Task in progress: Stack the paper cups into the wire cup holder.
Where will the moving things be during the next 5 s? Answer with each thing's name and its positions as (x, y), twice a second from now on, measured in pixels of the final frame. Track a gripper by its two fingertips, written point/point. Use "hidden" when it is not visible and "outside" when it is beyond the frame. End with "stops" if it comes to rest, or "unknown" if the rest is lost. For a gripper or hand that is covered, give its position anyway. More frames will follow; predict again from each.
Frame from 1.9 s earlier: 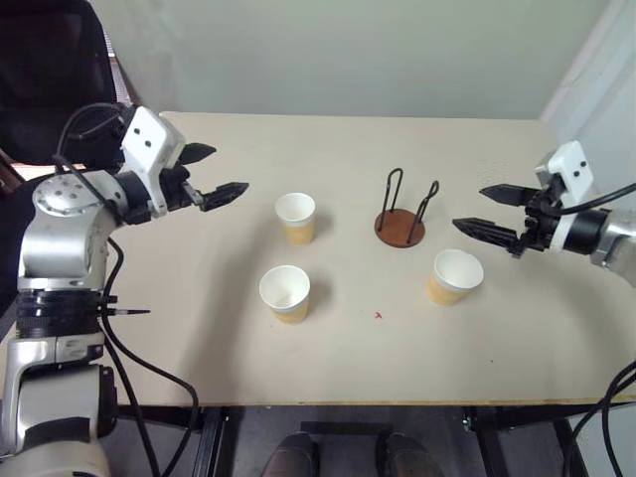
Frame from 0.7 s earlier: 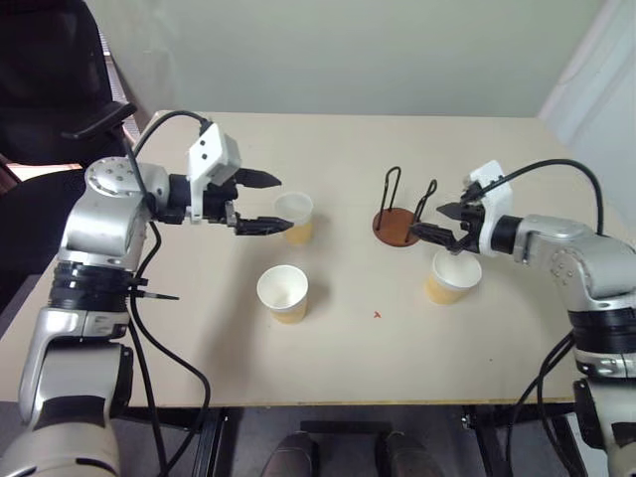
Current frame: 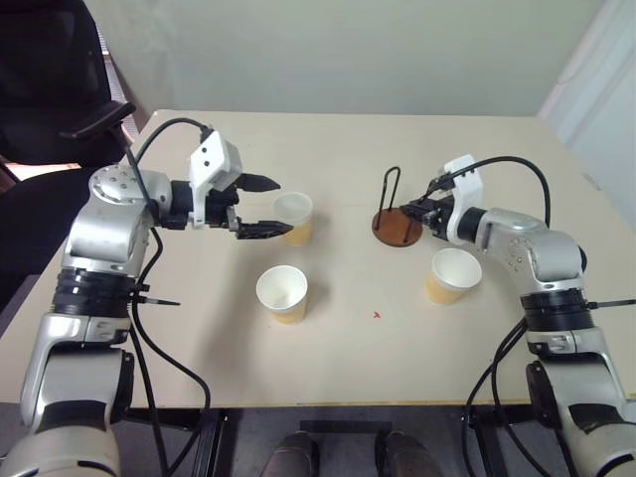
wire cup holder with round wooden base: (402, 214) (382, 229) (360, 293) (360, 294) (360, 294) (360, 294) (360, 294) (362, 294) (364, 295) (367, 295) (370, 296)
white and tan paper cup: (284, 293) (284, 293) (284, 293) (284, 293) (284, 293) (284, 293) (284, 286) (299, 243) (333, 234) (353, 263) (373, 292)
left gripper: (281, 187)/(294, 228) (291, 227)/(291, 273) (294, 244)/(287, 292) (294, 244)/(287, 293) (284, 264)/(266, 314) (282, 287)/(253, 335) (282, 296)/(274, 312) (292, 254)/(295, 267) (334, 216)/(332, 242) (372, 208)/(355, 249) (409, 199)/(378, 255)
right gripper: (408, 203)/(399, 208) (395, 218)/(390, 223) (370, 283)/(367, 289) (382, 274)/(374, 307) (417, 264)/(411, 301) (431, 259)/(426, 300) (433, 252)/(427, 293) (441, 246)/(434, 290) (452, 249)/(443, 292) (466, 254)/(455, 296) (480, 258)/(468, 300)

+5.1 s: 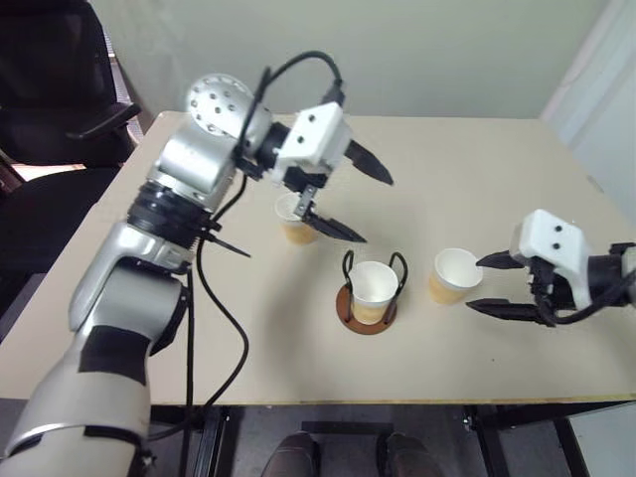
white and tan paper cup: (454, 276) (457, 276) (470, 264) (399, 229) (379, 257) (371, 282) stops
white and tan paper cup: (295, 218) (295, 218) (295, 218) (295, 218) (295, 218) (295, 218) (295, 218) (295, 218) (311, 212) (338, 202) (379, 197)
left gripper: (394, 184)/(367, 241) (327, 200)/(316, 249) (319, 202)/(309, 251) (314, 209)/(304, 256) (314, 210)/(303, 257) (312, 212)/(301, 254) (308, 214)/(298, 245) (304, 216)/(295, 235) (308, 219)/(305, 232) (327, 212)/(328, 223) (360, 206)/(365, 221)
right gripper: (475, 263)/(465, 303) (448, 279)/(444, 305) (467, 273)/(463, 280) (406, 238)/(400, 253) (386, 257)/(388, 277) (391, 255)/(400, 288) (429, 231)/(431, 274) (466, 206)/(463, 259) (482, 206)/(477, 262) (491, 215)/(486, 270) (515, 225)/(508, 283)

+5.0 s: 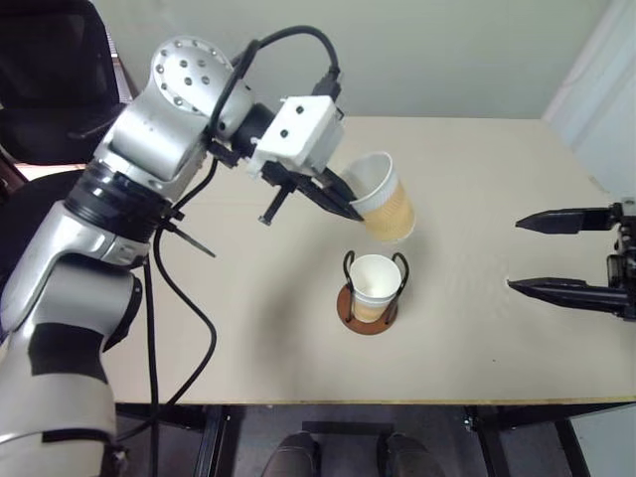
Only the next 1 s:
white and tan paper cup: (379, 197) (373, 246) (373, 264)
left gripper: (360, 206)/(365, 221) (357, 248)/(357, 261) (360, 269)/(343, 284)
right gripper: (515, 225)/(508, 283) (554, 235)/(540, 307) (551, 237)/(536, 311)

